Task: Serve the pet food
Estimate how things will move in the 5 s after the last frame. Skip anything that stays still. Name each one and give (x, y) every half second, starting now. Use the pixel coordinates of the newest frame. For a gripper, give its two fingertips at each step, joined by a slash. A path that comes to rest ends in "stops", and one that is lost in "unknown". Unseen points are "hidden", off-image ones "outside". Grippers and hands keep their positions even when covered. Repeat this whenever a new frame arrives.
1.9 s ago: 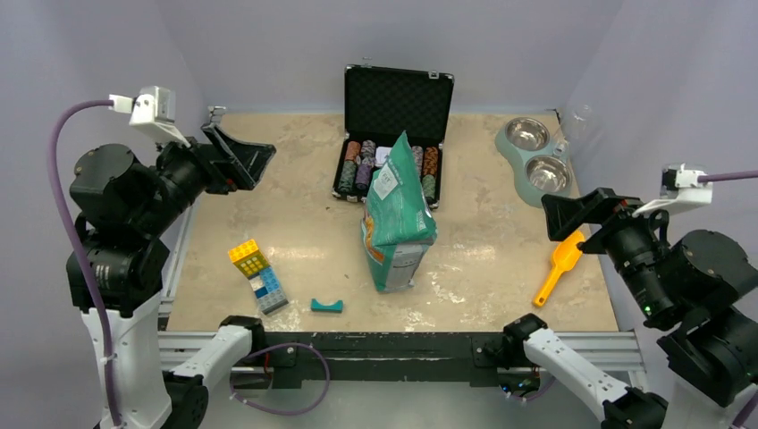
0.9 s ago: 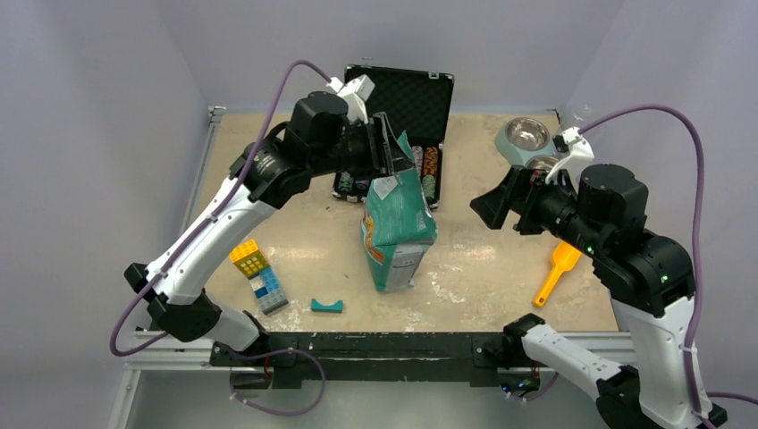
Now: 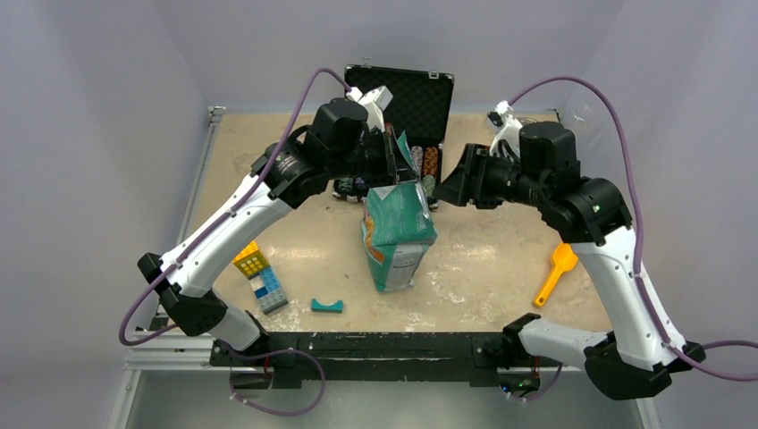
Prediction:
robot's right gripper: (434, 192)/(451, 193) (420, 182)/(433, 181) (418, 187)/(428, 186) (419, 180)/(436, 176) (434, 180)/(452, 176) (424, 185)/(436, 182) (426, 186)/(431, 185) (425, 187)/(425, 187) stops

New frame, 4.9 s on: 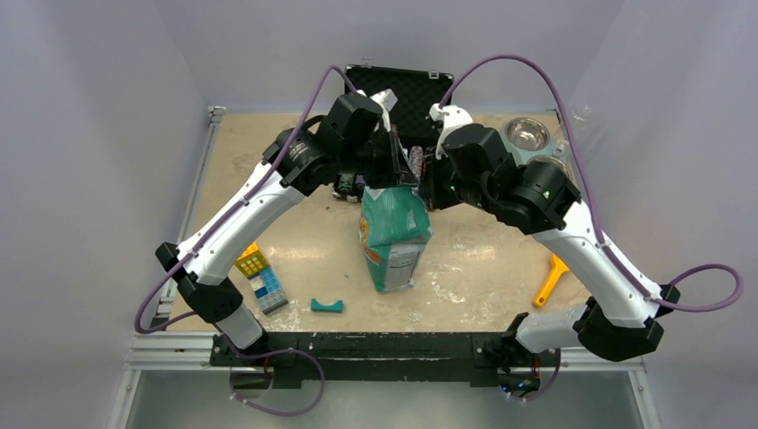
green pet food bag: (394, 222) (394, 222) (394, 222) (394, 222) (392, 222) (393, 222) (392, 221) (390, 220) (389, 219) (368, 214) (337, 213)
robot's left gripper: (415, 182)/(415, 182) (409, 182)/(409, 182) (401, 186)/(401, 186) (401, 186)/(401, 186) (389, 188)/(389, 188) (390, 185)/(400, 183) (393, 186)/(396, 186) (372, 192)/(372, 192) (374, 186)/(386, 185) (348, 182)/(348, 182) (299, 158)/(299, 158)
robot's right gripper: (424, 186)/(424, 186) (427, 184)/(427, 184) (436, 182)/(439, 181) (405, 185)/(417, 181) (409, 188)/(409, 188) (404, 189)/(404, 189) (407, 188)/(407, 188) (414, 182)/(414, 182) (407, 187)/(407, 187) (396, 180)/(396, 180) (347, 177)/(347, 177)

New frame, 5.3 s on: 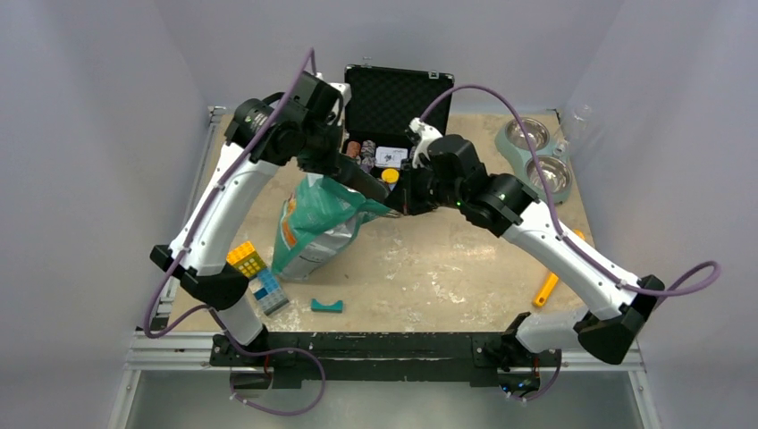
green pet food bag: (327, 218) (332, 220) (332, 220) (332, 223) (353, 232) (363, 235) (338, 230) (330, 231) (335, 234) stops
robot's left gripper: (336, 172)/(336, 172) (356, 180)/(356, 180) (354, 182)/(354, 182) (343, 181)/(343, 181) (419, 219)/(419, 219) (427, 222)/(427, 222) (353, 191)/(353, 191) (342, 188)/(342, 188) (350, 188)/(350, 188) (360, 196)/(360, 196) (358, 195)/(358, 195)
robot's right gripper: (386, 202)/(386, 202) (380, 204)/(399, 197) (387, 191)/(387, 191) (376, 189)/(376, 189) (434, 214)/(467, 211) (458, 241)/(491, 241) (424, 215)/(455, 211) (460, 207)/(489, 222) (529, 242)/(545, 271) (539, 249)/(557, 276) (549, 258)/(569, 284)

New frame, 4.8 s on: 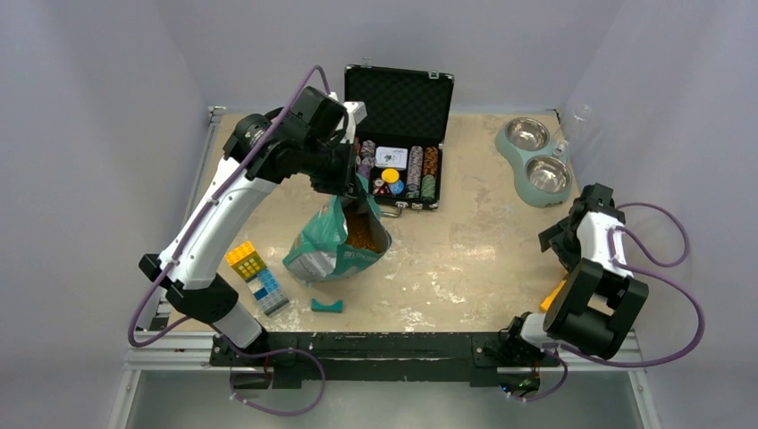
yellow plastic scoop: (571, 271) (572, 273) (548, 267) (492, 255) (443, 248) (417, 256) (414, 256) (409, 258) (398, 272) (402, 270) (392, 278)
robot's right gripper: (546, 252)/(566, 278) (555, 264)/(573, 291) (553, 269)/(556, 272) (492, 254)/(498, 255) (439, 236)/(460, 237) (426, 261)/(445, 261) (420, 261)/(426, 258) (413, 269)/(414, 269) (394, 280)/(394, 280) (405, 278)/(407, 279) (405, 273)/(409, 274)

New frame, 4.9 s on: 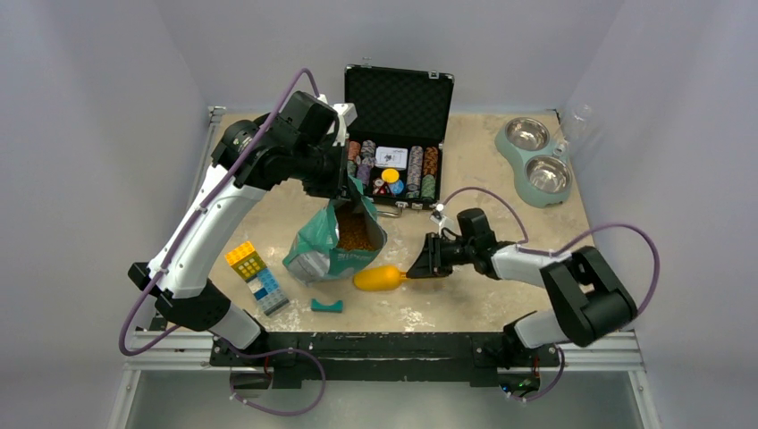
green pet food bag: (335, 237) (326, 237) (321, 239) (321, 237) (314, 227) (310, 227) (311, 230) (315, 231) (318, 231) stops
yellow plastic scoop: (392, 277) (392, 280) (392, 282) (392, 281) (391, 282) (391, 284) (390, 277) (392, 263) (393, 251) stops
robot's left gripper: (351, 197)/(351, 197) (334, 197)/(334, 197) (320, 204)/(320, 204) (326, 196)/(326, 196) (290, 176)/(290, 176) (294, 171)/(294, 171) (300, 173)/(300, 173) (302, 174)/(302, 174) (318, 181)/(318, 181) (323, 183)/(323, 183) (327, 184)/(327, 184)
robot's right gripper: (406, 275)/(409, 276) (400, 262)/(408, 253) (413, 266)/(416, 255) (413, 274)/(413, 264) (410, 278)/(410, 267) (410, 282)/(409, 271) (408, 277)/(408, 277) (396, 269)/(396, 269) (398, 260)/(398, 260) (398, 264)/(398, 264) (404, 267)/(404, 267)

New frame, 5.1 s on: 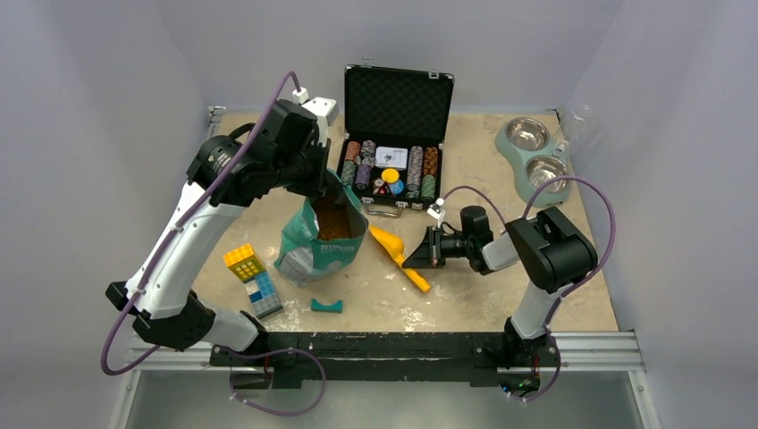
green pet food bag: (321, 233) (321, 233) (321, 233) (322, 233) (322, 233) (322, 233) (325, 234) (327, 236) (331, 238) (334, 243) (336, 245)
yellow plastic scoop: (397, 256) (408, 244) (411, 241) (412, 241) (410, 242) (416, 247) (417, 251) (415, 258) (440, 268) (432, 265) (404, 260)
robot's left gripper: (327, 184)/(327, 184) (328, 185)/(328, 185) (329, 186)/(329, 186) (330, 187)/(330, 187) (330, 187)/(330, 187) (330, 188)/(330, 188) (333, 189)/(333, 189) (338, 193)/(338, 193) (343, 196)/(343, 196) (359, 206)/(359, 206) (369, 214)/(369, 214)
robot's right gripper: (403, 265)/(403, 265) (412, 254)/(415, 256) (415, 247)/(424, 251) (394, 254)/(417, 251) (406, 251)/(413, 250) (405, 256)/(421, 253) (410, 254)/(422, 253) (409, 266)/(415, 265) (441, 279)/(447, 275) (433, 280)/(438, 275) (404, 274)/(410, 270)

